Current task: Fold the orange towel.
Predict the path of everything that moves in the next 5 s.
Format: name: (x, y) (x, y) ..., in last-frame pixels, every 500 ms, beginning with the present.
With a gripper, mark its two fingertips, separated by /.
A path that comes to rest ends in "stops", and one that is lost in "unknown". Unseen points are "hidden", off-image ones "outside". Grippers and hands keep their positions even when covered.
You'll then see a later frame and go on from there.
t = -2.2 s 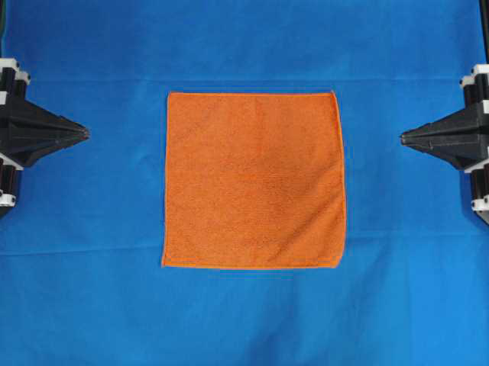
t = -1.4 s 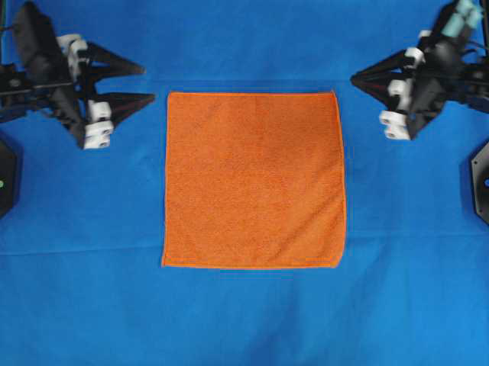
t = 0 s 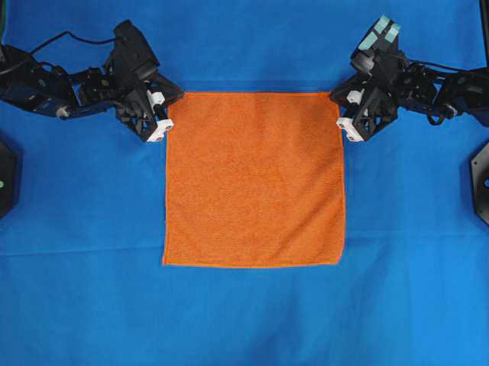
orange towel: (254, 179) (254, 175) (254, 177) (254, 196) (254, 215) (254, 219) (254, 219) (254, 219) (254, 218) (254, 218) (253, 208)
robot's left gripper: (183, 93)/(185, 96) (181, 82)/(183, 85) (184, 100)/(185, 103) (173, 185)/(173, 188) (175, 241)/(175, 245) (183, 239)/(181, 257) (184, 203)/(182, 241) (184, 166)/(188, 202) (180, 171)/(184, 197) (177, 184)/(177, 187) (177, 177)/(177, 181)
robot's right gripper: (328, 101)/(334, 91) (326, 92)/(333, 82) (326, 102)/(332, 91) (337, 179)/(340, 166) (341, 224)/(342, 210) (339, 233)/(340, 219) (333, 222)/(338, 180) (325, 191)/(336, 152) (327, 193)/(339, 157) (330, 182)/(334, 169) (327, 177)/(331, 163)

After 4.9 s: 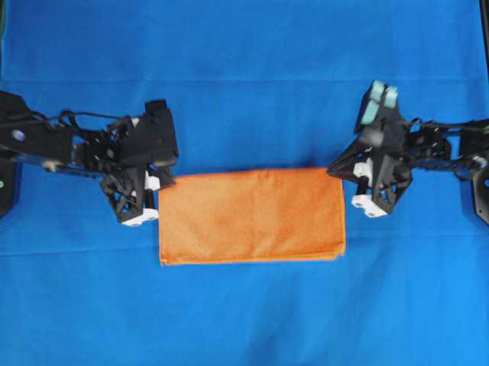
orange towel: (252, 217) (258, 171) (261, 159) (269, 133) (275, 129) (290, 138) (306, 149) (293, 156) (284, 159) (279, 161) (274, 163)
robot's left gripper: (176, 180)/(177, 184) (172, 167)/(173, 171) (189, 180)/(189, 184) (258, 210)/(257, 214) (278, 211)/(277, 216) (343, 221)/(342, 226) (320, 229)/(320, 233) (262, 236)/(261, 240) (262, 234)/(261, 250) (249, 229)/(245, 262) (189, 172)/(187, 207)
robot's right gripper: (327, 179)/(330, 166) (342, 165)/(344, 150) (330, 116)/(335, 102) (288, 36)/(295, 24) (260, 22)/(267, 9) (311, 37)/(319, 24) (308, 53)/(315, 41) (260, 66)/(265, 53) (254, 73)/(264, 47) (251, 76)/(267, 35) (291, 75)/(309, 33)

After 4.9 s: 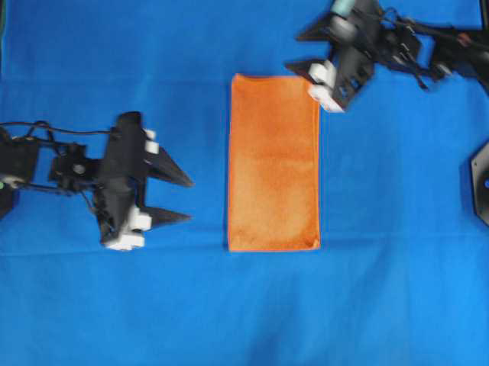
orange towel: (274, 163) (274, 163) (274, 163) (274, 163) (274, 163) (274, 161) (273, 151) (271, 136) (271, 126) (272, 133) (272, 155)
robot's left gripper: (195, 186)/(192, 221) (173, 123)/(175, 158) (169, 116)/(172, 150) (204, 88)/(212, 121) (233, 62)/(248, 95) (238, 64)/(247, 79) (244, 76)/(245, 80) (238, 52)/(240, 56) (236, 38)/(238, 42) (241, 44)/(243, 48) (233, 126)/(234, 130)
robot's right gripper: (280, 73)/(297, 31) (337, 117)/(351, 73) (340, 134)/(351, 89) (324, 101)/(341, 60) (306, 94)/(326, 61) (310, 93)/(320, 77) (307, 93)/(313, 83) (307, 69)/(315, 58) (307, 55)/(315, 45) (318, 58)/(326, 47) (318, 129)/(323, 116)

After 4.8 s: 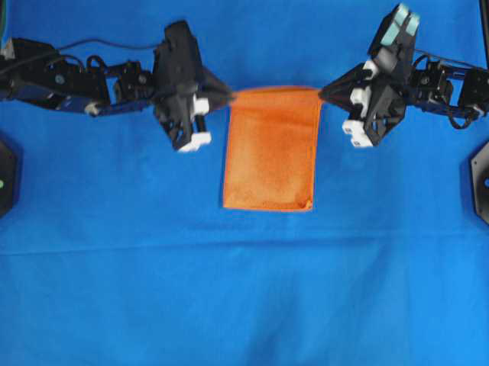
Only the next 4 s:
orange towel: (271, 149) (272, 166) stops
robot's left gripper: (236, 93)/(237, 98) (233, 175)/(233, 180) (229, 186)/(229, 191) (232, 176)/(230, 206) (199, 162)/(195, 197) (106, 136)/(101, 176) (64, 124)/(62, 161) stops
robot's right gripper: (320, 100)/(326, 88) (317, 171)/(321, 157) (313, 185)/(316, 172) (306, 204)/(316, 164) (318, 197)/(322, 150) (393, 160)/(395, 105) (414, 166)/(417, 115) stops

